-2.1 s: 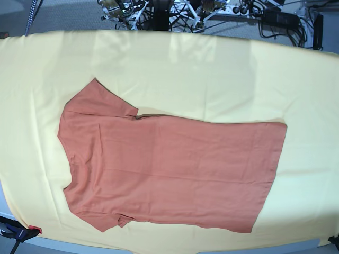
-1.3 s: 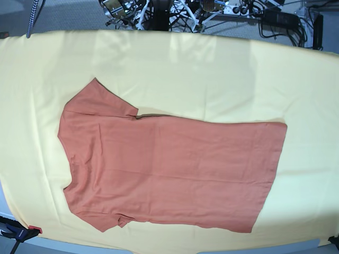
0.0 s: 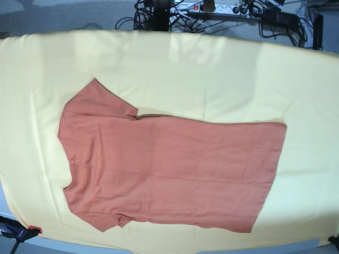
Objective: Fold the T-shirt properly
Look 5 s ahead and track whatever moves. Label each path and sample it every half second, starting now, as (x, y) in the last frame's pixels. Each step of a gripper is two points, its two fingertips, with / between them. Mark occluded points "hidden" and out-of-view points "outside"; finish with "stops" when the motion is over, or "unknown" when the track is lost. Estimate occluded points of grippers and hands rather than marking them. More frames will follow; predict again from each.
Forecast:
salmon-red T-shirt: (162, 166) (162, 166) (162, 166) (162, 166) (162, 166) (161, 166) (161, 167) (160, 162) (158, 156) (156, 140) (154, 118)
robot's left gripper: outside outside (262, 46)/(262, 46) (266, 81)/(265, 81) (279, 117)/(271, 99) (270, 138)/(267, 120) (264, 135)/(264, 134) (264, 136)/(264, 135) (263, 126)/(263, 125) (266, 101)/(266, 100) (263, 58)/(263, 57)
robot's right gripper: outside outside (65, 42)/(64, 43) (91, 74)/(90, 75) (95, 79)/(94, 79) (98, 78)/(98, 78) (104, 73)/(92, 86) (103, 90)/(94, 99) (81, 97)/(79, 98) (76, 62)/(75, 63) (71, 37)/(70, 38)

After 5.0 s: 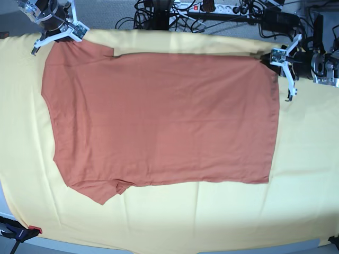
salmon-red T-shirt: (154, 118) (155, 120) (157, 122) (158, 125) (158, 128) stops
robot's left gripper: (263, 58)/(263, 57) (260, 54)/(261, 53) (252, 77)/(252, 75) (256, 90)/(256, 89) (261, 96)/(261, 95) (264, 107)/(263, 106) (270, 103)/(270, 87) (267, 95)/(269, 78) stops
robot's right gripper: (71, 37)/(70, 38) (70, 48)/(69, 49) (81, 79)/(80, 80) (75, 101)/(74, 102) (68, 107)/(66, 108) (70, 107)/(64, 111) (68, 103)/(59, 113) (68, 73)/(61, 84) (63, 92)/(55, 103) (63, 89)/(55, 101) (62, 74)/(53, 85)

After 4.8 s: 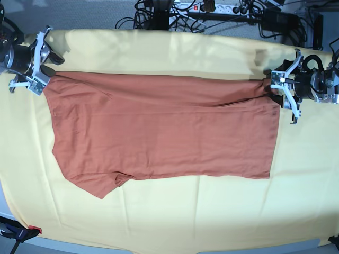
robot's left gripper: (267, 95)/(269, 78) (267, 95)/(268, 78) (262, 96)/(264, 80) (263, 95)/(265, 79) (264, 82)/(264, 80) (261, 85)/(264, 64) (261, 82)/(261, 81) (265, 94)/(265, 93) (265, 96)/(267, 82) (267, 90)/(267, 89) (269, 90)/(269, 89)
robot's right gripper: (67, 64)/(58, 75) (60, 73)/(51, 83) (71, 71)/(64, 83) (63, 73)/(56, 84) (60, 80)/(59, 81) (61, 79)/(53, 88) (53, 88)/(52, 88) (52, 88)/(51, 89) stops

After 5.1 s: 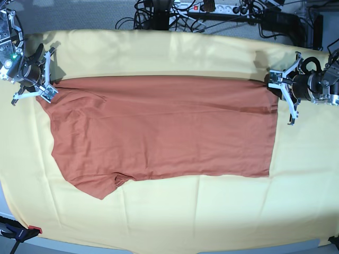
salmon-red T-shirt: (156, 128) (156, 128) (155, 127) (148, 122) (142, 111) (144, 108) (145, 104) stops
robot's left gripper: (269, 91)/(269, 89) (268, 96)/(269, 81) (272, 86)/(272, 85) (265, 83)/(265, 82) (264, 80)/(264, 78) (271, 66)/(271, 65) (270, 63)/(270, 62) (275, 79)/(277, 63) (285, 154)/(277, 141) (281, 154)/(273, 153) (241, 150)/(235, 149)
robot's right gripper: (49, 87)/(49, 88) (55, 79)/(45, 92) (43, 92)/(42, 92) (36, 74)/(36, 75) (36, 54)/(35, 55) (37, 51)/(36, 51) (36, 42)/(36, 43) (46, 45)/(36, 61) (29, 80)/(15, 94) (31, 86)/(17, 99) (33, 93)/(18, 106)

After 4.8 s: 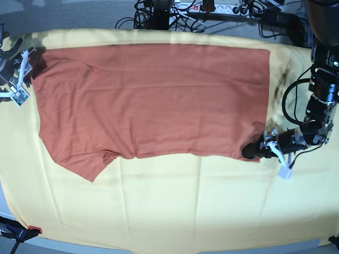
salmon-red T-shirt: (146, 103) (146, 103) (146, 103) (146, 104) (146, 104) (152, 117) (152, 120) (151, 119) (149, 115) (147, 110) (144, 106)
robot's left gripper: (250, 152)/(243, 151) (240, 148)/(239, 148) (241, 150)/(241, 150) (241, 150)/(240, 150) (241, 150)/(240, 150) (247, 170)/(246, 170) (242, 173)/(241, 173) (232, 165)/(231, 165) (246, 162)/(246, 162) (249, 148)/(249, 147) (247, 122)/(247, 121)
robot's right gripper: (31, 86)/(17, 99) (35, 133)/(18, 140) (48, 163)/(36, 162) (66, 165)/(55, 162) (61, 165)/(60, 164) (51, 171)/(50, 171) (54, 173)/(52, 173) (55, 160)/(54, 160) (49, 157)/(48, 157) (52, 155)/(50, 155) (51, 150)/(50, 150)

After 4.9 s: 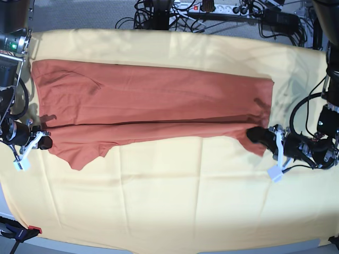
salmon-red T-shirt: (145, 106) (143, 105) (142, 104) (142, 104) (142, 104) (143, 104) (144, 103) (145, 101) (147, 100) stops
robot's left gripper: (249, 133)/(248, 133) (245, 118)/(245, 117) (246, 119)/(240, 113) (240, 111)/(234, 106) (239, 111)/(233, 106) (237, 111)/(232, 106) (237, 111)/(232, 106) (237, 111)/(232, 106) (239, 111)/(234, 106) (252, 110)/(246, 105) (279, 118)/(272, 112)
robot's right gripper: (52, 152)/(50, 152) (51, 150)/(50, 150) (53, 173)/(42, 172) (77, 166)/(64, 166) (80, 165)/(69, 164) (83, 158)/(82, 158) (78, 157)/(77, 157) (80, 133)/(79, 134) (64, 109)/(64, 109) (53, 106)/(53, 107) (59, 100)/(52, 106)

